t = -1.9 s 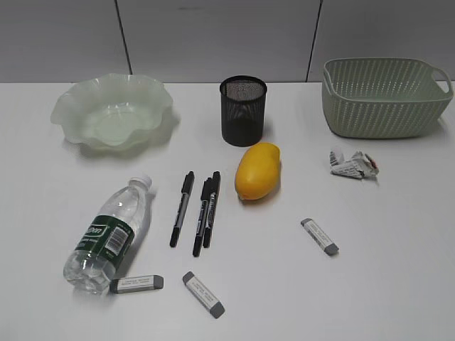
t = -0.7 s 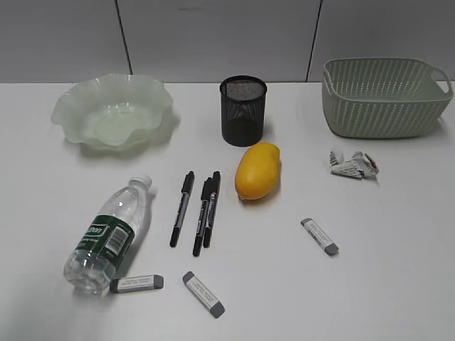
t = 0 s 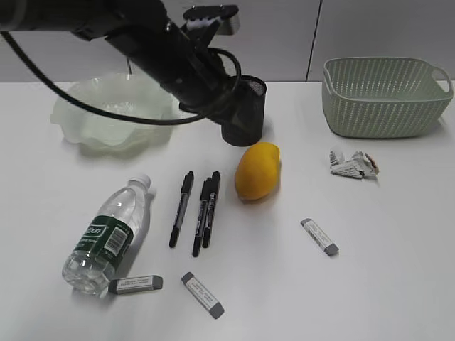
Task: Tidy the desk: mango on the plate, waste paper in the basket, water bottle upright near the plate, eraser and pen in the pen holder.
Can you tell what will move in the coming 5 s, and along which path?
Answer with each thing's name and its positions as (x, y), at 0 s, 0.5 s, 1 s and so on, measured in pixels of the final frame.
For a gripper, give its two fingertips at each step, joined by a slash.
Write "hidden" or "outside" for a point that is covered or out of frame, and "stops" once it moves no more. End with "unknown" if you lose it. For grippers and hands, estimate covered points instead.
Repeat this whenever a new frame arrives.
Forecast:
yellow mango: (257, 170) (257, 170) (252, 161) (247, 152) (182, 109) (122, 88) (125, 121) stops
robot's left gripper: (228, 118)/(251, 124) (232, 115)/(268, 118) (252, 150)/(285, 161) (243, 169)/(274, 180) (183, 31)/(219, 35) (113, 102)/(143, 101) (102, 87)/(137, 88) (11, 84)/(54, 88) outside stops
robot's right gripper: outside outside outside outside outside outside outside outside outside outside (380, 157)/(408, 149)

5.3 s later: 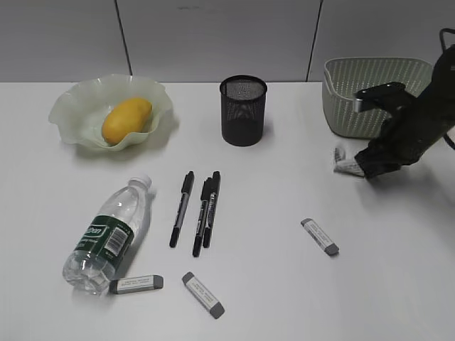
crumpled waste paper: (354, 163) (357, 83) (367, 78) (369, 107) stops
water bottle with green label: (107, 236) (107, 236) (107, 236) (107, 236) (107, 236) (107, 236) (107, 236) (76, 215) (35, 188) (39, 173) (48, 173)
robot's left gripper: outside outside outside outside outside (41, 173)/(81, 184) (113, 191)/(150, 198) (121, 183)/(145, 187) (29, 147)/(58, 151) (33, 137)/(60, 141) (27, 127)/(68, 135)
robot's right gripper: (369, 172)/(378, 169) (376, 60)/(377, 60) (368, 80)/(404, 74) outside outside stops

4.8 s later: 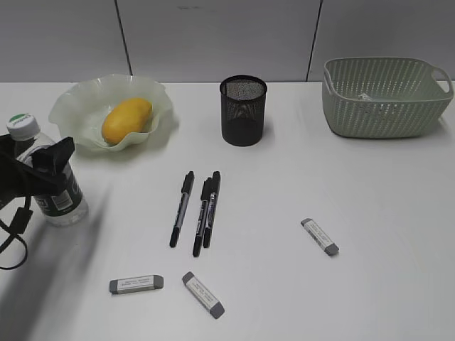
black marker pen: (212, 209) (212, 209) (212, 209) (212, 209) (212, 209) (212, 209) (216, 210) (226, 187) (241, 90) (242, 39) (237, 102)
robot's left gripper: (35, 136)/(70, 143) outside/(25, 103) outside stops
robot's right gripper: outside outside outside (384, 186)/(417, 185) (212, 179)/(239, 181) (208, 196)/(231, 194) (211, 204)/(234, 204) (222, 202)/(228, 202) (226, 34)/(232, 33) (249, 21)/(256, 21) (238, 24)/(271, 19)

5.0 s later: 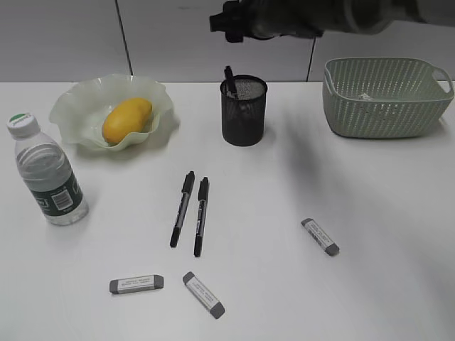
black marker pen: (237, 102) (244, 102) stops
black marker pen: (182, 209) (182, 209) (182, 209) (182, 209) (181, 209) (183, 191) (208, 102) (253, 39) (238, 75) (240, 84) (238, 89)
robot's left gripper: outside outside outside (129, 163)/(156, 168) (167, 173)/(190, 178) (176, 182)/(188, 185) (217, 39)/(224, 40) outside (234, 7)/(260, 12) (103, 49)/(127, 58) outside
robot's right gripper: (238, 24)/(271, 19) (396, 188)/(437, 168) outside stops

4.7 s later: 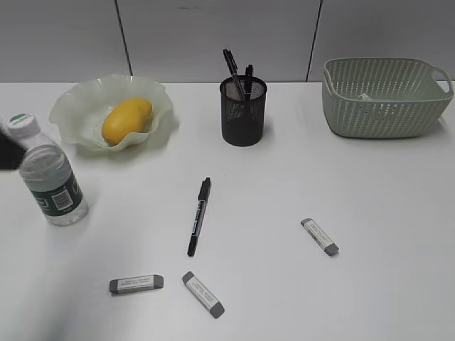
black marker pen: (238, 85) (238, 92) (237, 100) hidden hidden hidden (237, 102) stops
black marker pen: (199, 217) (199, 217) (199, 217) (199, 217) (201, 217) (213, 146) (234, 50) (240, 93) (236, 107) stops
robot's left gripper: outside/(7, 162) outside outside outside outside outside outside outside outside outside outside
robot's right gripper: outside outside (436, 187)/outside (225, 181)/(254, 179) (191, 193)/(220, 193) (223, 154)/(230, 152) (235, 0)/outside (235, 32)/(264, 27) (352, 137)/(393, 122) outside outside

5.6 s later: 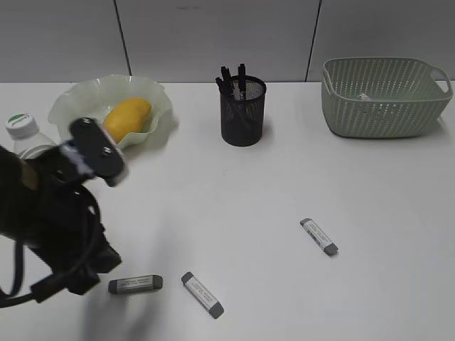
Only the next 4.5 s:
grey eraser with white sleeve: (136, 284) (136, 284) (146, 276) hidden hidden hidden hidden hidden hidden hidden
robot's left gripper: (91, 234)/(104, 260) (150, 262)/(153, 289) (161, 269)/(163, 279) (191, 59)/(199, 63) (259, 27)/(266, 28) (250, 45)/(256, 47) (226, 35)/(249, 40) (31, 104)/(48, 111) outside outside
robot's right gripper: outside outside outside outside outside outside outside outside outside (435, 167)/outside

